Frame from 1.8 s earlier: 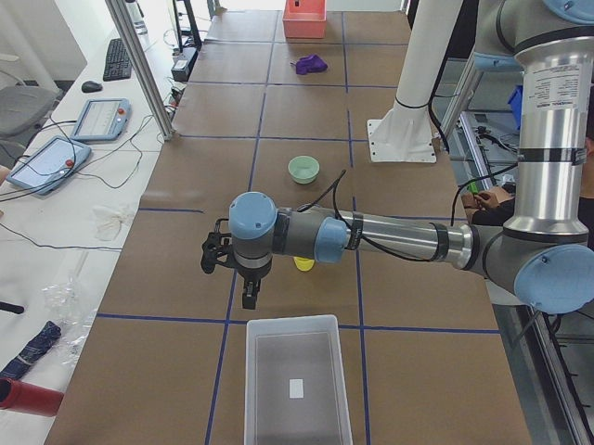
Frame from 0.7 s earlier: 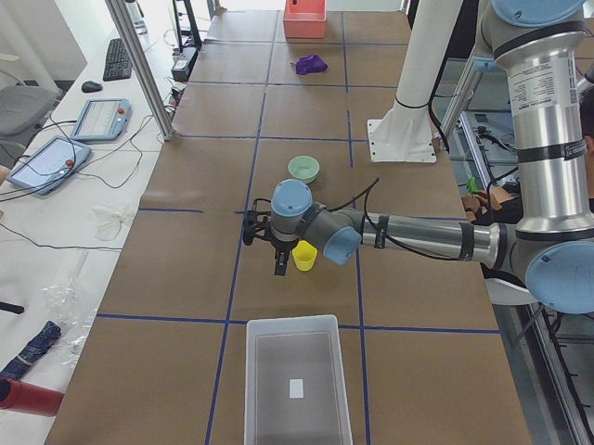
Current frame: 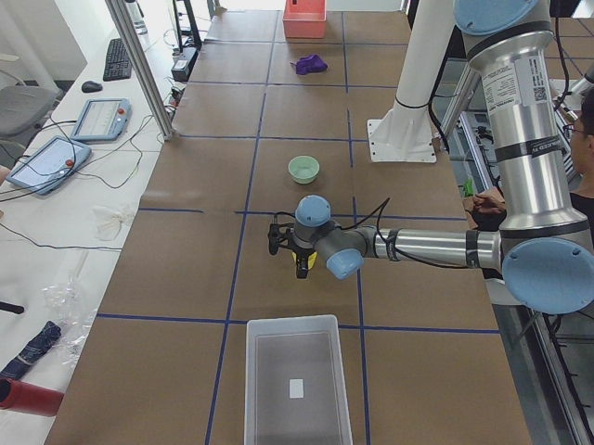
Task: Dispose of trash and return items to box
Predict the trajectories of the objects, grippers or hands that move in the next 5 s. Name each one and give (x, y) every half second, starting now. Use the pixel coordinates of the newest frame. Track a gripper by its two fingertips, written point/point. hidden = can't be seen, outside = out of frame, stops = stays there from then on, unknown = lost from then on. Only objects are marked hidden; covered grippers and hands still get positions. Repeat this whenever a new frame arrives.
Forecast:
yellow cup: (304, 256) (304, 256) (290, 250) (274, 244) (258, 238) (237, 255) (222, 278) (224, 308) (234, 335) (257, 357) (275, 367)
purple cloth: (310, 65) (310, 65) (310, 65) (310, 65) (310, 65) (310, 65) (310, 65) (310, 65) (308, 58) (301, 36) (296, 20)
robot's left gripper: (299, 274)/(299, 248) (304, 275)/(305, 256) (303, 261)/(303, 260) (296, 248)/(296, 247) (253, 247)/(254, 247) (220, 262)/(221, 261) (213, 288)/(213, 287) (213, 312)/(213, 311) (220, 350)/(221, 349) (250, 380)/(251, 378) (281, 374)/(281, 372)
robot's right gripper: (296, 6)/outside (296, 6)/outside (294, 4)/outside (293, 7)/(294, 1) (297, 30)/(297, 24) (307, 53)/(305, 45) (314, 66)/(312, 58) (316, 69)/(314, 63) (314, 62)/(314, 61) (308, 38)/(308, 37) (295, 6)/(295, 5)

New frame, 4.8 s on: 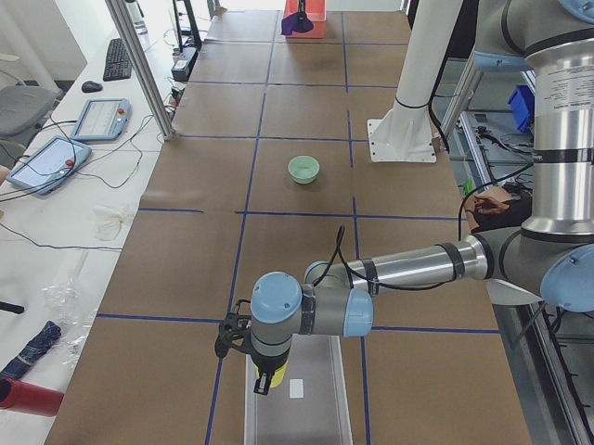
yellow cup: (271, 370) (280, 362) (289, 354) (293, 350) stops
purple cloth: (297, 24) (295, 14) (292, 5) hidden hidden hidden hidden hidden (307, 18) stops
robot's left gripper: (273, 379)/(273, 378) (287, 369)/(287, 367) (290, 360)/(290, 359) (286, 361)/(291, 351) (269, 354)/(284, 324) (243, 294)/(257, 265) (243, 254)/(252, 226) (253, 229)/(260, 202) (274, 193)/(277, 169) (295, 180)/(293, 159) (304, 185)/(301, 167)
robot's right gripper: (298, 18)/(298, 16) (295, 1)/outside outside outside outside outside outside (310, 5)/(310, 1) (310, 4)/outside (304, 4)/outside (296, 8)/(297, 3)

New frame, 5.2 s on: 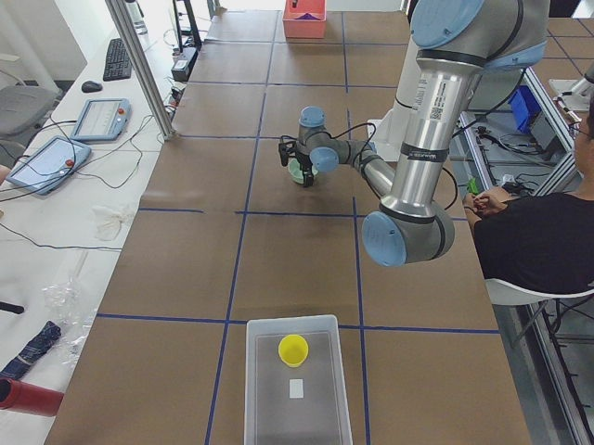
light green bowl: (303, 170) (303, 170) (301, 164) (290, 162) (276, 186) (261, 243) (246, 301) (256, 346) (275, 387) (289, 418) (289, 417)
robot's left gripper: (306, 188)/(302, 171) (307, 188)/(305, 180) (305, 179)/(305, 178) (279, 177)/(279, 176) (252, 190)/(252, 190) (225, 230)/(226, 229) (225, 308)/(226, 307) (252, 387)/(252, 386) (277, 417)/(278, 414) (267, 424)/(279, 390) (249, 364)/(260, 327)

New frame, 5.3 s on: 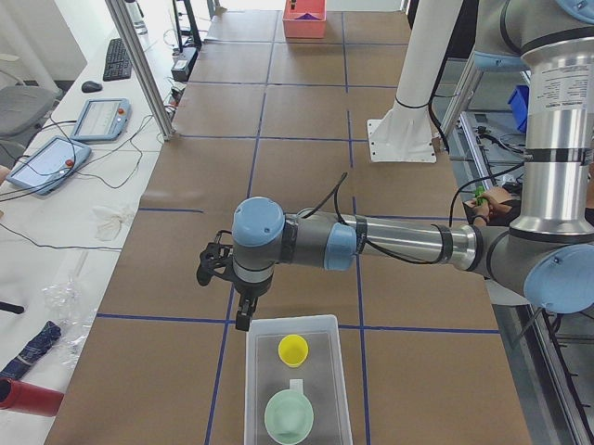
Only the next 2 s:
robot's left gripper: (245, 326)/(255, 291) (248, 307)/(256, 275) (252, 318)/(259, 285) stops

